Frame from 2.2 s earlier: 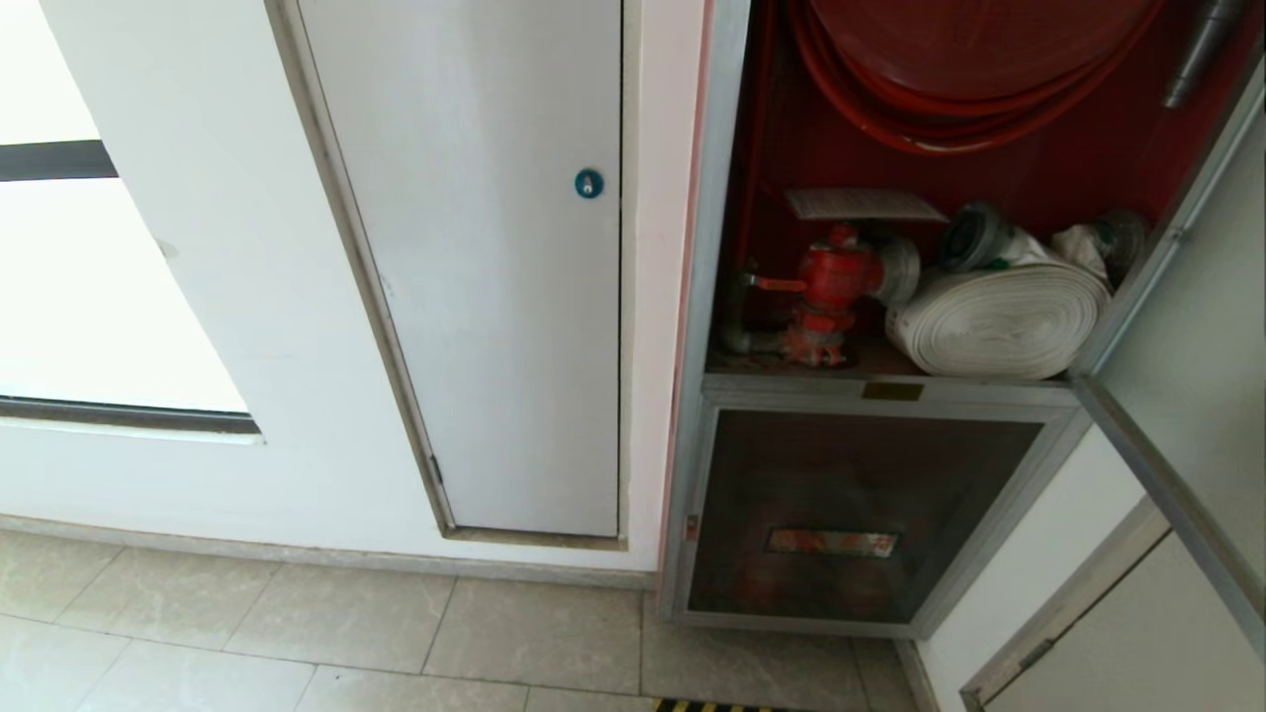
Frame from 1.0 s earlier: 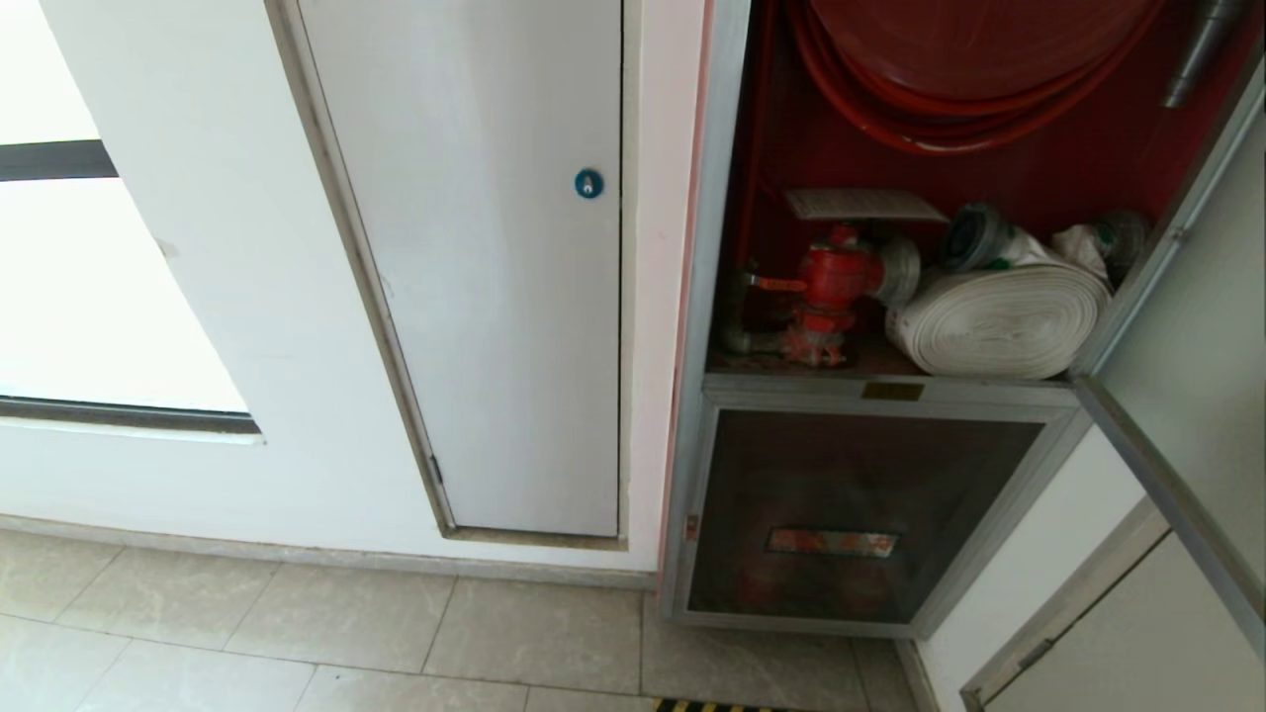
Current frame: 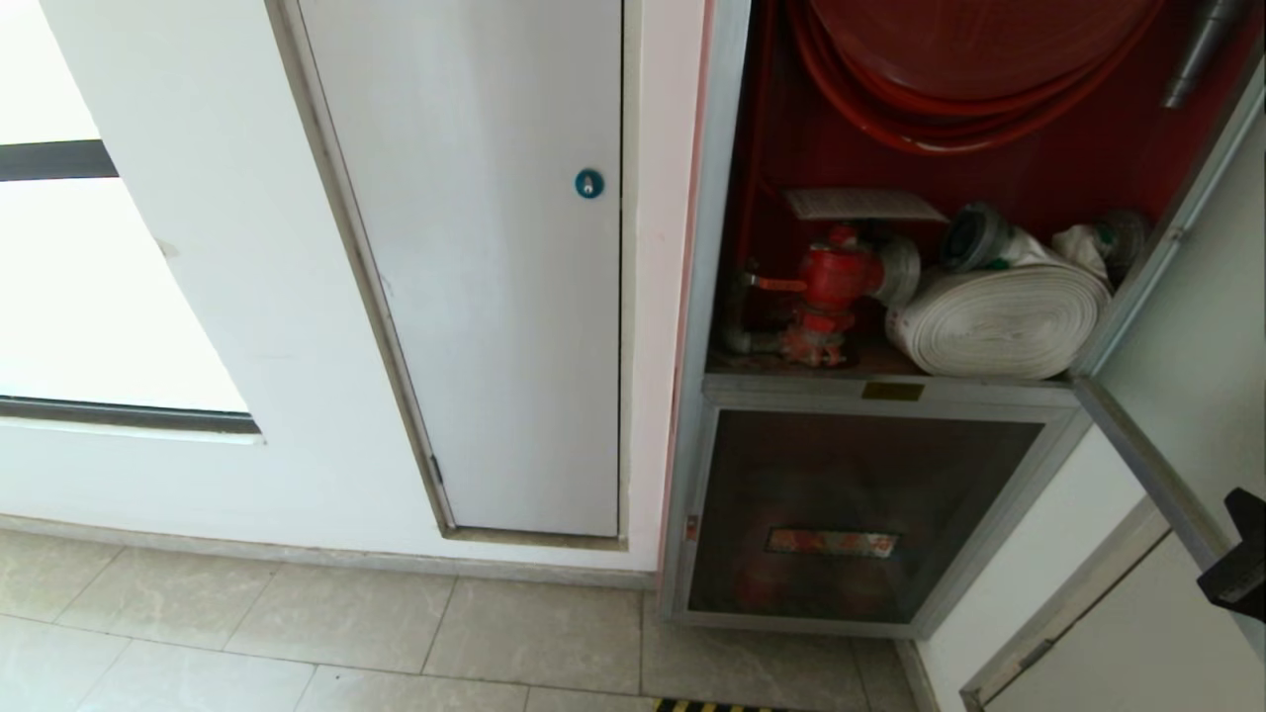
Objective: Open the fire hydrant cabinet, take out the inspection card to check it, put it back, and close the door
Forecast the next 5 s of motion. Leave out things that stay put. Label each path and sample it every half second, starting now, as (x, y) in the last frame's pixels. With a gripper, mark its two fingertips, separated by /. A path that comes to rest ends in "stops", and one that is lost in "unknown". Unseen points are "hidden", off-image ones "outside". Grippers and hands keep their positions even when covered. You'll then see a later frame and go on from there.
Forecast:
laminated inspection card: (864, 204) (864, 204) (864, 204) (864, 204) (864, 204) (864, 204) (864, 204) (865, 209) (900, 229) (951, 266) (1002, 302)
robot's right gripper: (1258, 491)/(1261, 492) outside outside outside outside outside stops

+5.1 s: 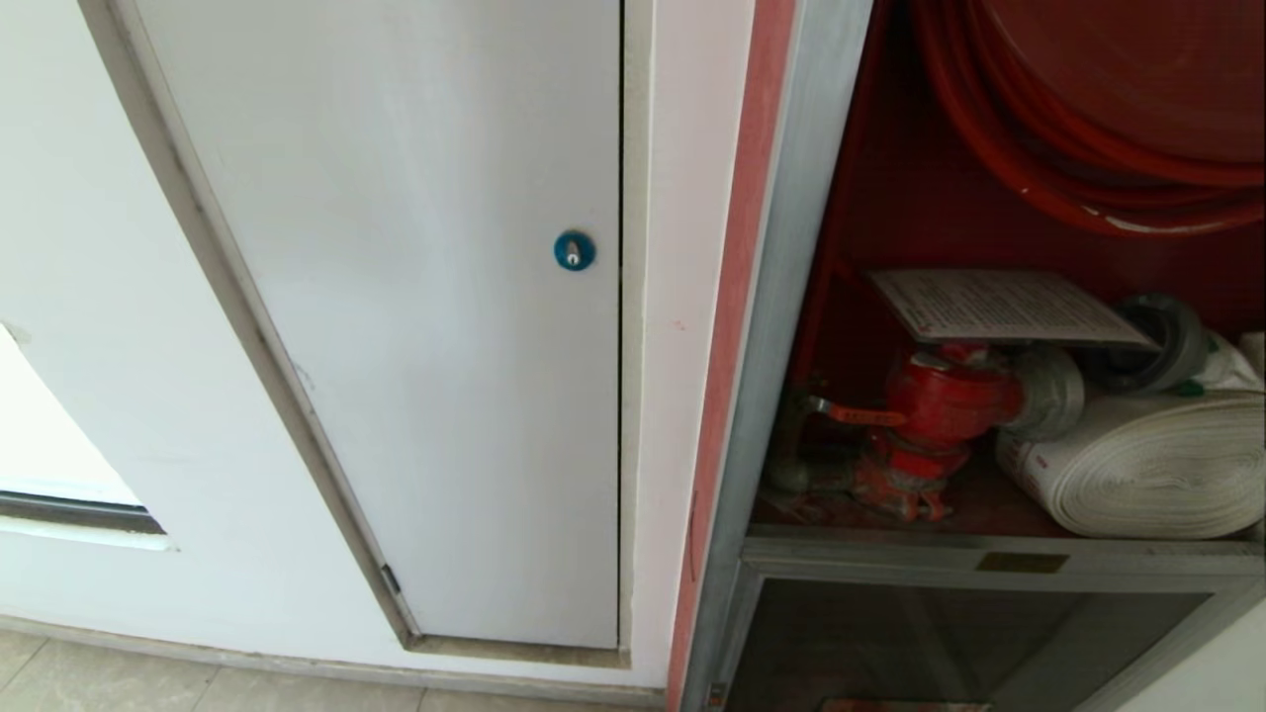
laminated inspection card: (1009, 307) (1035, 325) (1061, 344) (1078, 356) stops

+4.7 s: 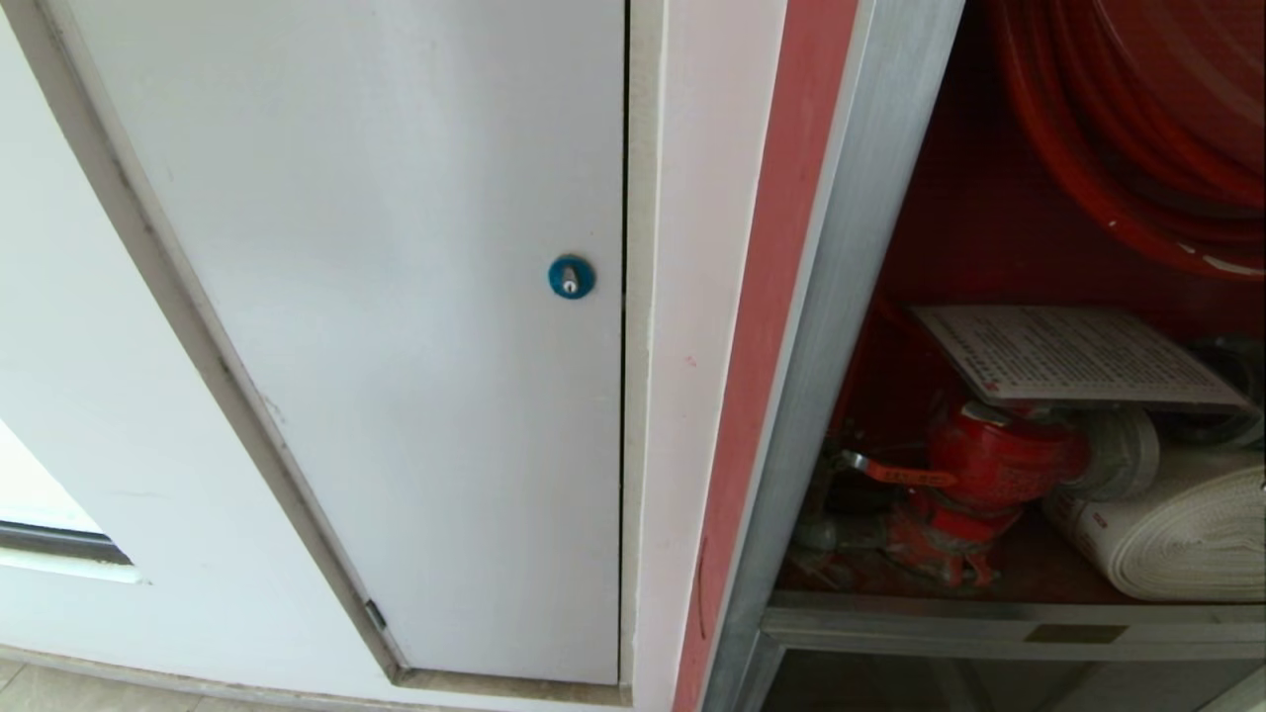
laminated inspection card: (1078, 356) (1078, 356) (1078, 356) (1078, 356) (1078, 356) (1076, 354) (1073, 351) (1086, 351) (1102, 352) (1141, 356) (1187, 370)
robot's right gripper: outside (1257, 449)/outside (1211, 420)/outside (1182, 407)/outside (1169, 394)/outside (1164, 386)/outside (1185, 363)/(1243, 299) (1223, 354)/(1225, 351) (1264, 360)/outside outside outside

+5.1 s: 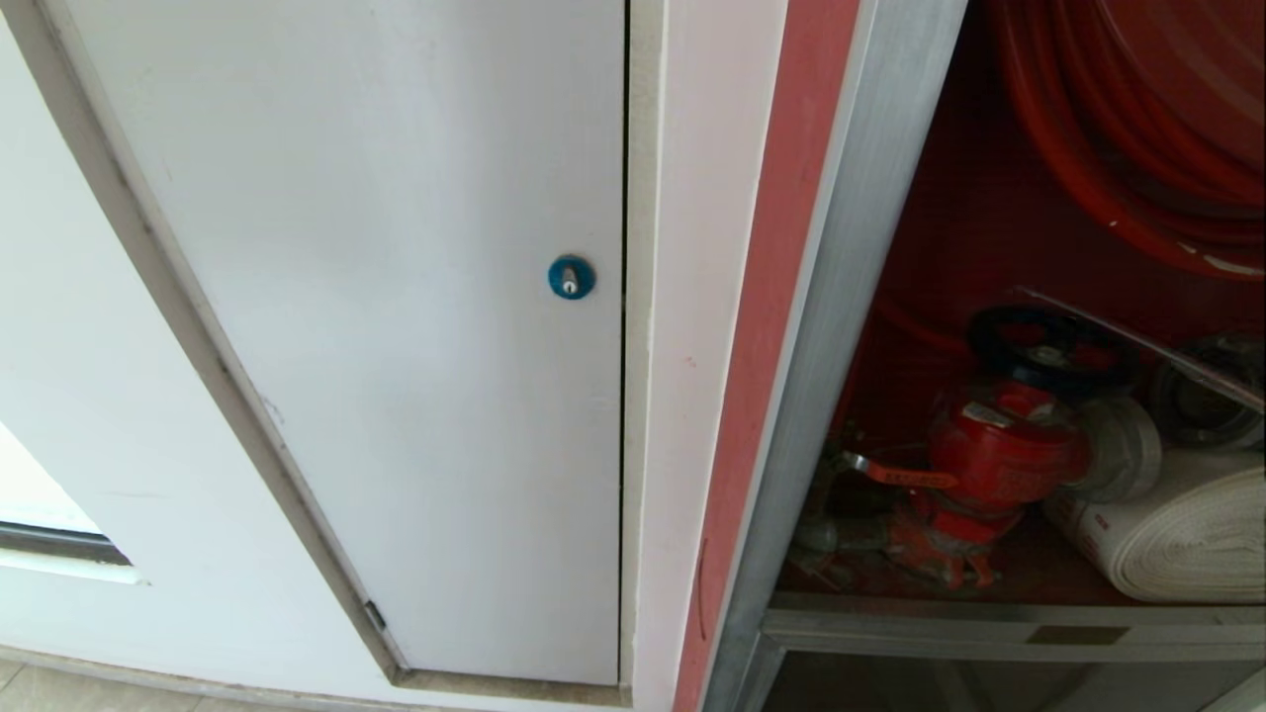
laminated inspection card: (1193, 372) (1222, 382) (1250, 393) (1262, 441) (1260, 541) (1255, 629) (1217, 612) (1134, 487) (1051, 362) (960, 307) (904, 320)
robot's right gripper: outside outside outside outside outside outside outside outside (1043, 592)/(1039, 587) (907, 522)/(905, 518) (873, 536)/(872, 532)

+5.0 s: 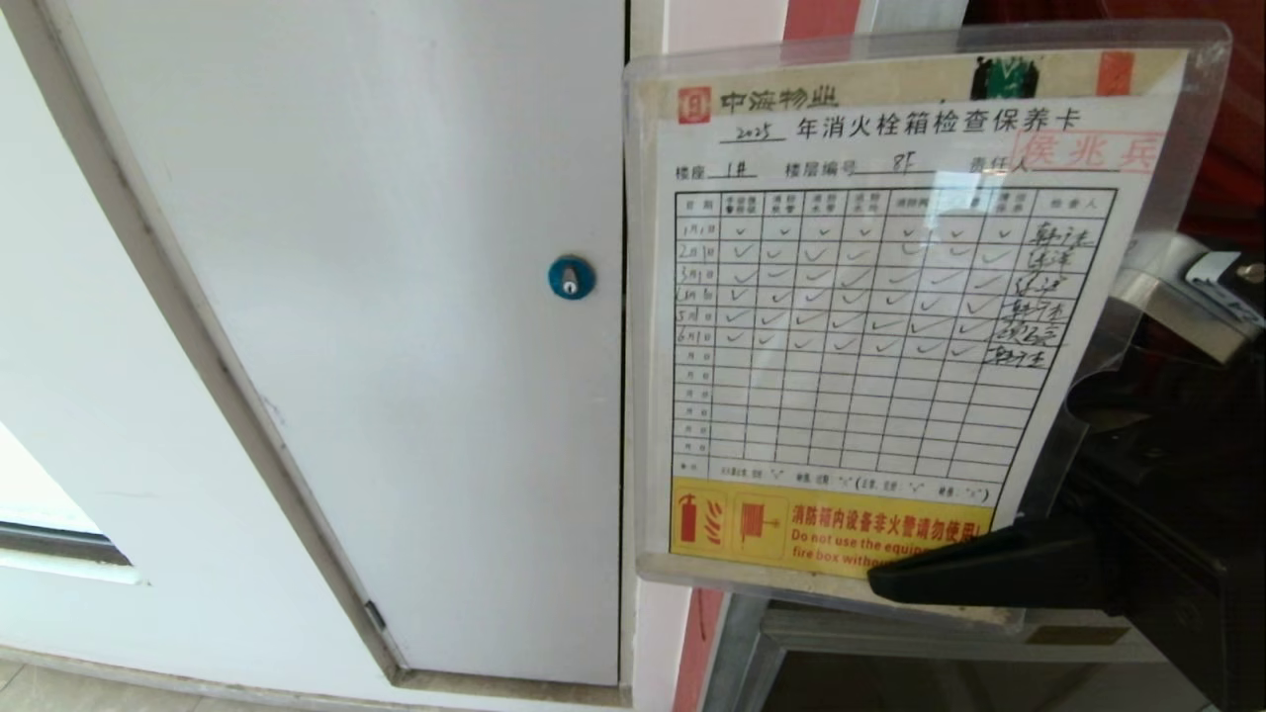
laminated inspection card: (904, 320) (834, 361) (787, 374) (863, 324) (957, 265) (1027, 298) (1094, 345) (1161, 392) (1171, 439) (1186, 424) (1177, 401)
robot's right gripper: (873, 536)/(872, 532) (835, 564)/(833, 560) (807, 581)/(806, 577) (812, 560)/(810, 556) (891, 539)/(889, 534) (1019, 523)/(1015, 518) (1148, 560)/(1142, 554) (1164, 635)/(1160, 630) (1144, 607)/(1145, 604) (1179, 572)/(1181, 569) (1236, 521)/(1240, 518)

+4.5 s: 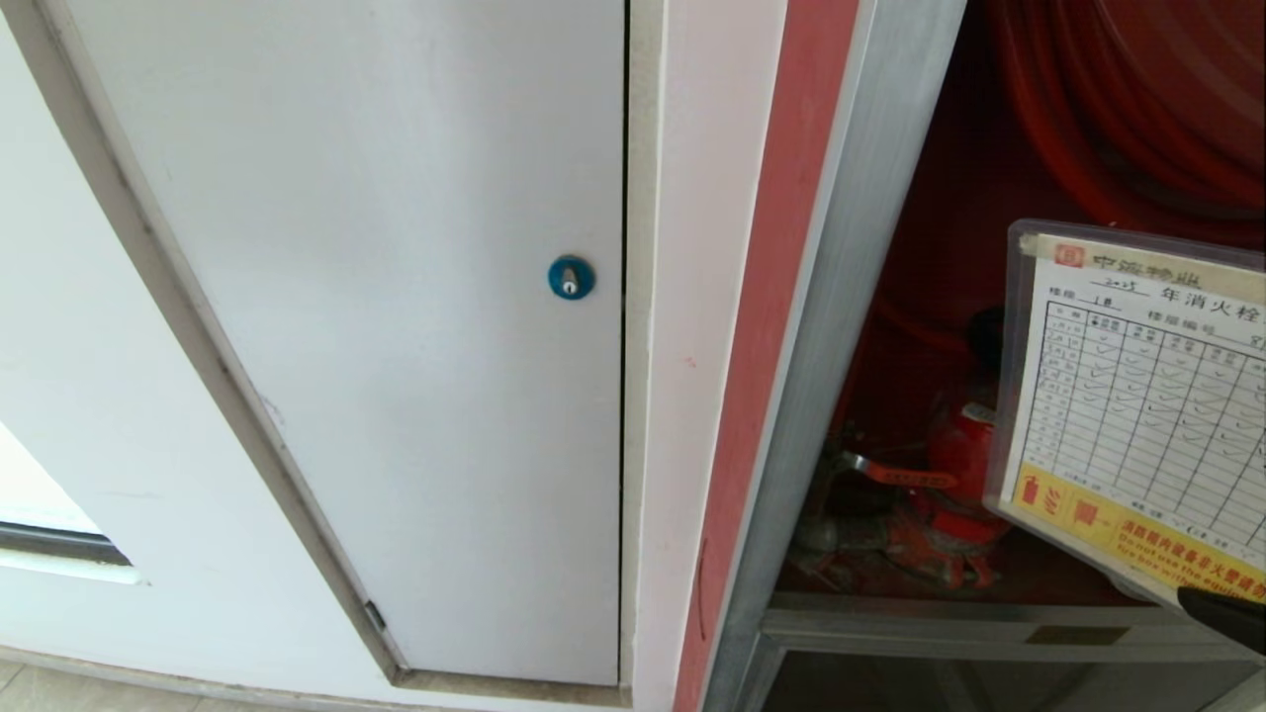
laminated inspection card: (1187, 423) (1176, 400) (1167, 376) (1167, 352) (1118, 334) (1089, 335) (1098, 322) (1091, 328) (1086, 331) (1078, 334) (1070, 343)
robot's right gripper: (1182, 568)/(1185, 565) (1239, 517)/(1243, 514) outside outside outside (1236, 377)/(1239, 373) (1227, 338)/(1230, 335) (1232, 343)/(1235, 340) (1222, 349)/(1224, 346) (1218, 339)/(1220, 336) (1189, 369)/(1231, 313)

